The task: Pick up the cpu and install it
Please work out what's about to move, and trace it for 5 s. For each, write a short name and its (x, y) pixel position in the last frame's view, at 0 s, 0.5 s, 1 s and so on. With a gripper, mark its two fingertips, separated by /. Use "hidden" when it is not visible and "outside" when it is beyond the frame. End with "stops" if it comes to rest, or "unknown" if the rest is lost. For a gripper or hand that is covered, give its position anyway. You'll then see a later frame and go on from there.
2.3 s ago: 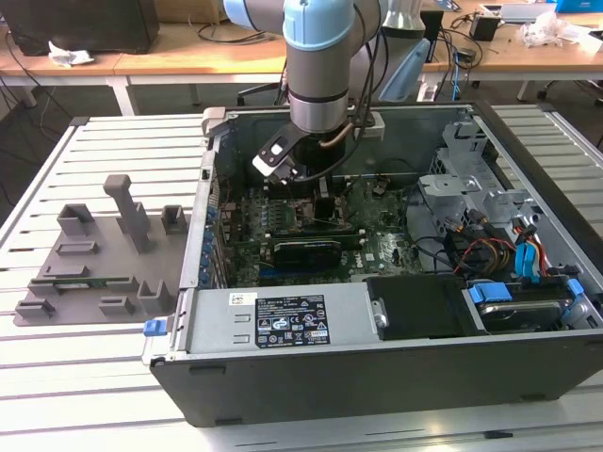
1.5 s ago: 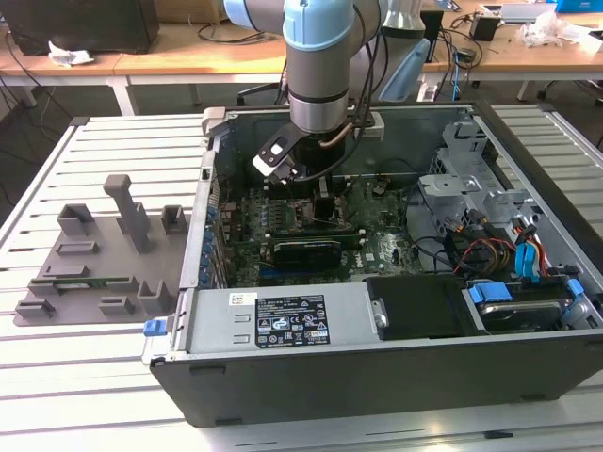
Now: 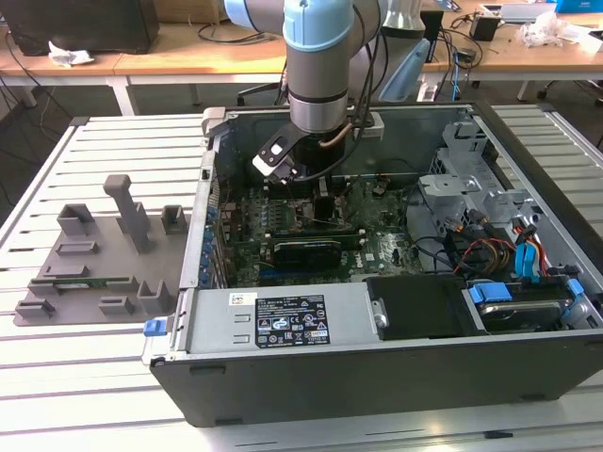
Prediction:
gripper: (321, 228)/(317, 207) (321, 228)/(317, 206) (321, 227)/(317, 205) (321, 225)/(317, 203) (321, 224)/(317, 202) (321, 224)/(317, 202) (321, 221)/(318, 205) (320, 218)/(319, 209) stops

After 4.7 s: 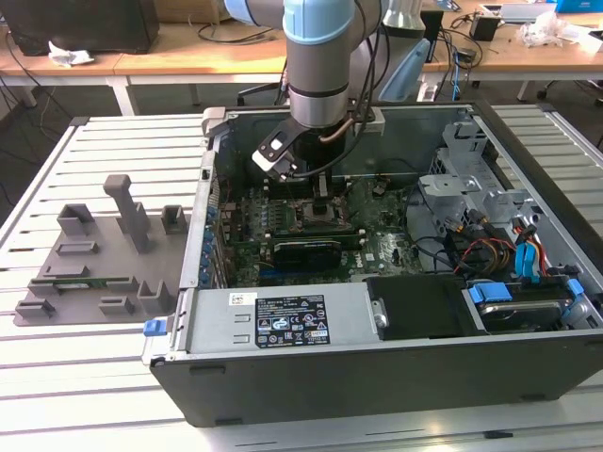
gripper: (319, 215)/(319, 215) (319, 216)/(319, 215) (319, 213)/(319, 213) (320, 203)/(320, 202) (320, 191)/(320, 191) stops

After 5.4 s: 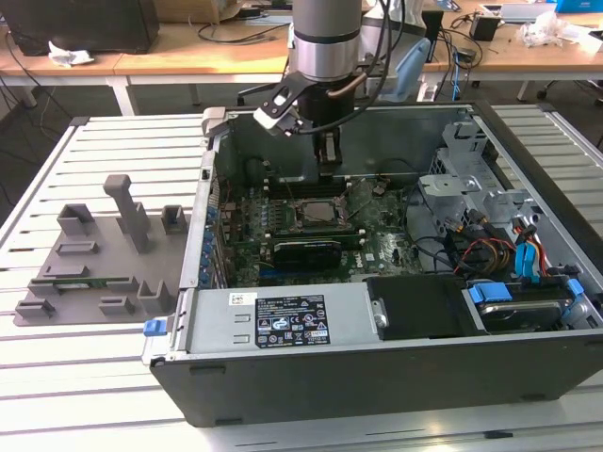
gripper: (325, 187)/(325, 187) (326, 187)/(325, 187) (326, 184)/(326, 183) (328, 183)/(328, 183) (341, 182)/(341, 182) (351, 182)/(351, 181) (362, 181)/(361, 181) (374, 181)/(374, 180) (381, 183)/(381, 183) (381, 188)/(381, 188) (380, 193)/(380, 193)

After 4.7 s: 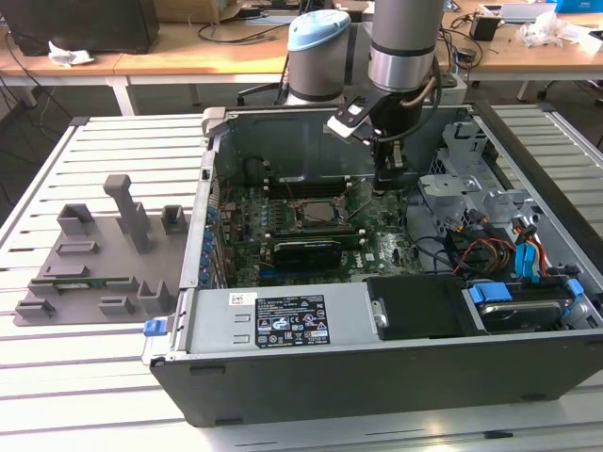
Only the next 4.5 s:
metal CPU socket cover: (356, 198) (356, 198) (354, 197) (351, 196) (344, 195) (336, 195) (323, 203) (318, 211) stops
gripper: (381, 191)/(381, 190) (380, 193)/(380, 193) (379, 193)/(379, 193) (372, 194)/(372, 193) (362, 194)/(362, 194) (353, 195)/(353, 194) (349, 195)/(349, 195) (349, 195)/(349, 195) (341, 196)/(341, 196) (333, 200)/(333, 200)

